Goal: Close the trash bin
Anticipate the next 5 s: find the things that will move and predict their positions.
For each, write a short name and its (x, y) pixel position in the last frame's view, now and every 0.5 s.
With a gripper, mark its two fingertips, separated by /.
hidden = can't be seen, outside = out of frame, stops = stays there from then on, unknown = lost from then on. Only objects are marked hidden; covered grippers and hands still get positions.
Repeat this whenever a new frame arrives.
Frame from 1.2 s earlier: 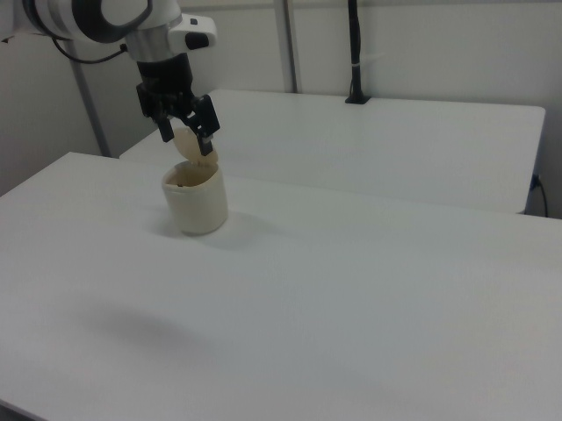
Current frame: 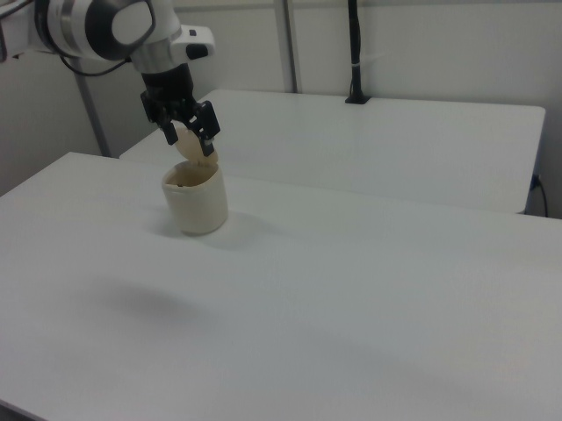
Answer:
cream trash bin lid: (195, 146) (195, 146) (195, 146) (195, 146) (195, 145) (195, 145) (195, 145) (195, 145) (195, 146) (195, 147) (195, 157)
gripper: (209, 153)/(176, 143) (199, 132)/(188, 124) (199, 119)/(199, 119) (200, 123)/(200, 122) (193, 125)/(193, 125) (194, 123)/(194, 123) (192, 110)/(192, 110) (195, 119)/(195, 119) (192, 124)/(192, 124) (191, 129)/(191, 128) (189, 146)/(189, 145)

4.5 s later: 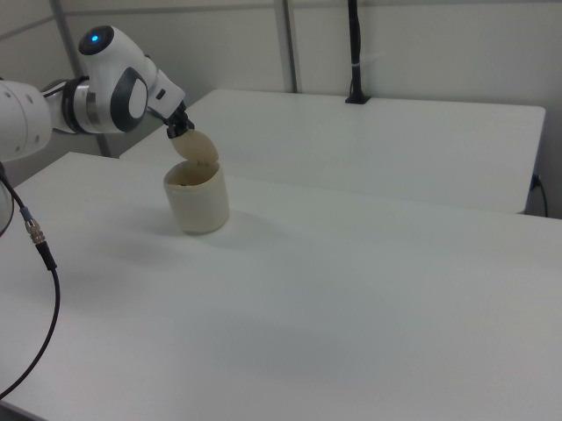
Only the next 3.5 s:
cream trash bin lid: (195, 146) (195, 157) (195, 166) (194, 171) stops
gripper: (191, 128)/(191, 128) (189, 145)/(189, 144) (189, 164)/(189, 164) (187, 176)/(187, 176) (187, 177)/(187, 177) (184, 162)/(184, 161) (166, 153)/(159, 139) (169, 158)/(142, 140)

